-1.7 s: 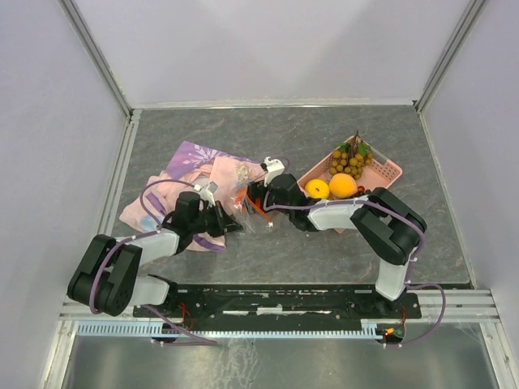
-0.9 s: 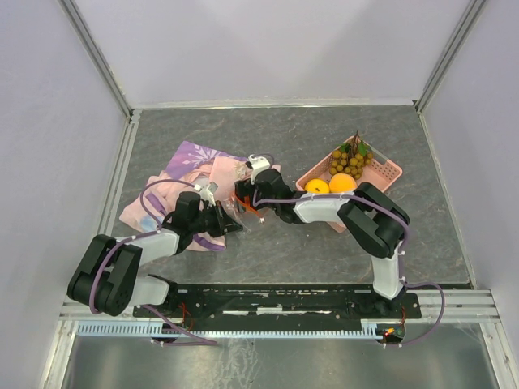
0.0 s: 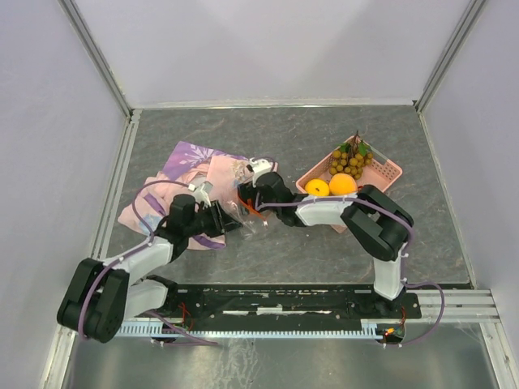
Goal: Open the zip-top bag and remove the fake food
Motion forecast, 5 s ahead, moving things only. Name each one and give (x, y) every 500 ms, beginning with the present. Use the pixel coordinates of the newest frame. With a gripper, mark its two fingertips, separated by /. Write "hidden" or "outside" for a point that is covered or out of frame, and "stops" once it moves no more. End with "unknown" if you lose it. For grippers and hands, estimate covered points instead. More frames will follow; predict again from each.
clear zip-top bag with orange zipper: (250, 210) (265, 218) (269, 224) (269, 224) (267, 222) (260, 220) (259, 220) (257, 219) (256, 220) (260, 220) (269, 217)
orange fake persimmon: (247, 200) (262, 206) (261, 211) (256, 210) (256, 209) (255, 206) (256, 207) (259, 208) (259, 210) (263, 209) (272, 208)
robot's left gripper: (237, 226)/(241, 225) (229, 221)/(241, 217) (236, 221)/(248, 216) (242, 223)/(248, 220) (245, 219)/(245, 219) (236, 213)/(243, 210) (234, 191)/(237, 189) (249, 193)/(251, 192) (253, 198)/(255, 197) (250, 202)/(254, 200) (235, 208)/(247, 204)
robot's right gripper: (240, 203)/(259, 195) (255, 210)/(272, 202) (254, 214)/(270, 205) (257, 219)/(270, 209) (253, 216)/(269, 203) (251, 214)/(268, 203) (252, 214)/(268, 203) (250, 215)/(267, 203) (250, 216)/(268, 203) (253, 218)/(271, 205) (259, 212)/(277, 200)

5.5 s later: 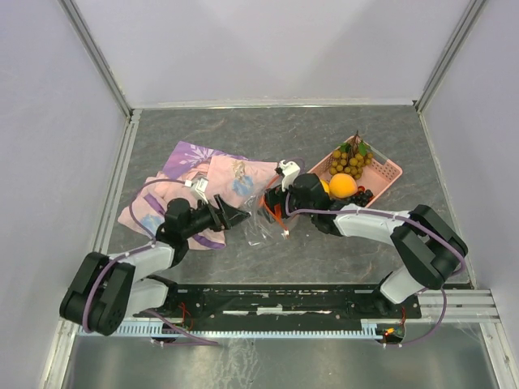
clear zip-top bag with orange zipper: (270, 213) (271, 214) (274, 212) (274, 208) (273, 206) stops
orange fake persimmon: (276, 206) (276, 207) (278, 206) (282, 204) (283, 203) (282, 201) (281, 198) (281, 193) stops
robot's left gripper: (238, 216)/(249, 214) (244, 216)/(254, 214) (253, 215)/(253, 215) (249, 211)/(249, 211) (244, 209)/(244, 209) (240, 208)/(240, 208) (235, 203)/(235, 203) (225, 201)/(237, 202) (249, 217)/(261, 228) (264, 222)/(278, 239) (271, 210)/(284, 224)
robot's right gripper: (260, 211)/(278, 200) (260, 211)/(278, 200) (264, 211)/(282, 201) (267, 204)/(285, 195) (269, 204)/(288, 200) (272, 197)/(288, 199) (270, 188)/(282, 194) stops

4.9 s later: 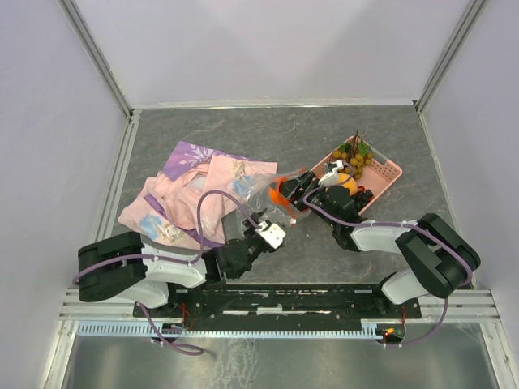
clear zip-top bag with orange zipper: (270, 203) (272, 203) (272, 203) (272, 203) (271, 202) (273, 200) stops
robot's left gripper: (268, 209)/(283, 224) (277, 215)/(289, 228) (280, 217)/(288, 225) (282, 219)/(282, 219) (275, 226)/(275, 226) (278, 231)/(278, 231) (261, 210)/(275, 217) (271, 213)/(285, 212) (271, 212)/(283, 210) (271, 206)/(281, 205) (270, 199)/(280, 198)

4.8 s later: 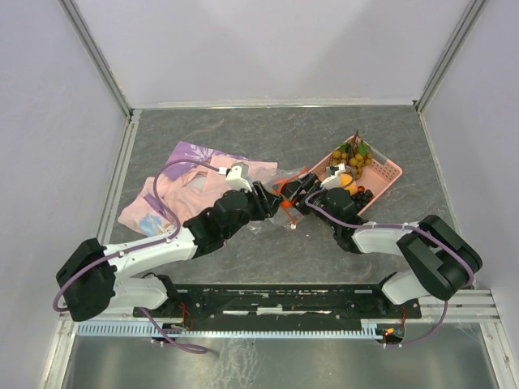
clear zip-top bag with orange zipper: (277, 199) (277, 199) (276, 196) (276, 195) (276, 198) (277, 200) (280, 201) (284, 202) (286, 203) (287, 201) (286, 190)
orange fake persimmon: (285, 194) (284, 195) (282, 197) (280, 198) (279, 196) (277, 193) (276, 182) (274, 171) (269, 162) (266, 154) (266, 151)
robot's left gripper: (270, 199)/(281, 197) (272, 198)/(272, 198) (263, 193)/(263, 193) (263, 196)/(263, 196) (266, 202)/(266, 202) (263, 204)/(263, 204) (271, 212)/(271, 212) (269, 208)/(269, 208) (271, 208)/(271, 208) (273, 211)/(273, 211) (269, 195)/(269, 195)
robot's right gripper: (275, 186)/(285, 195) (275, 187)/(286, 196) (277, 187)/(287, 195) (272, 191)/(283, 198) (271, 190)/(282, 197) (271, 187)/(280, 194) (264, 179)/(272, 184) (263, 167)/(272, 171) (265, 160)/(272, 166) (260, 148)/(264, 154) (261, 144)/(260, 150)

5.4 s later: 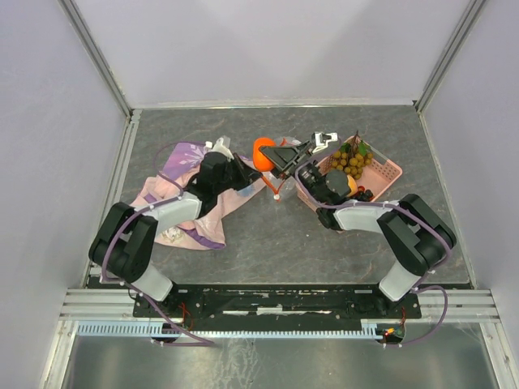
clear zip-top bag with orange zipper: (281, 170) (279, 146) (277, 147) (274, 148) (271, 150) (263, 159) (256, 169) (254, 175) (255, 177) (260, 171) (271, 159)
orange fake persimmon: (264, 154) (263, 168) (271, 185) (280, 202) (292, 216) (326, 201) (360, 186) (373, 179) (377, 176) (377, 174) hidden
robot's left gripper: (261, 174)/(261, 174) (249, 149)/(249, 149) (259, 136)/(259, 136) (257, 157)/(257, 157) (247, 147)/(247, 147) (239, 155)/(239, 155) (237, 167)/(237, 167) (237, 173)/(237, 173) (238, 174)/(238, 174) (240, 174)/(240, 174) (254, 141)/(260, 139)
robot's right gripper: (260, 148)/(258, 154) (258, 163)/(256, 168) (264, 183)/(269, 183) (269, 202)/(281, 201) (279, 218)/(294, 213) (314, 186)/(335, 186) (358, 170)/(379, 180) (367, 172)/(387, 185) (372, 164)/(392, 179) (364, 154)/(385, 167) (340, 162)/(359, 168)

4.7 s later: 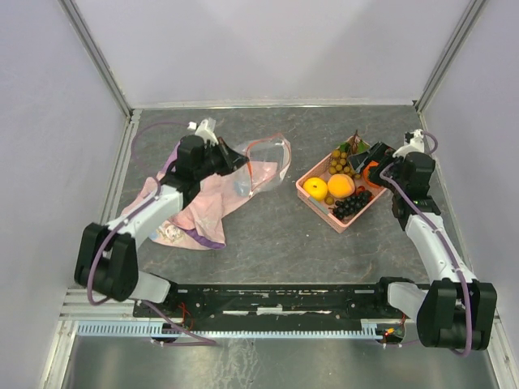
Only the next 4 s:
clear zip-top bag with orange zipper: (264, 165) (279, 154) stops
robot's left gripper: (247, 158)/(247, 158) (245, 139)/(260, 135) (207, 122)/(224, 119) (183, 109)/(208, 110) (188, 124)/(212, 124) (194, 132)/(216, 132) (195, 134)/(217, 135) (197, 133)/(218, 134) (199, 132)/(219, 132)
robot's right gripper: (350, 158)/(369, 167) (334, 166)/(353, 169) (336, 129)/(360, 131) (334, 111)/(365, 110) (346, 114)/(379, 116) (347, 119)/(379, 122) (342, 125)/(374, 125) (343, 129)/(375, 129) (351, 127)/(383, 130)

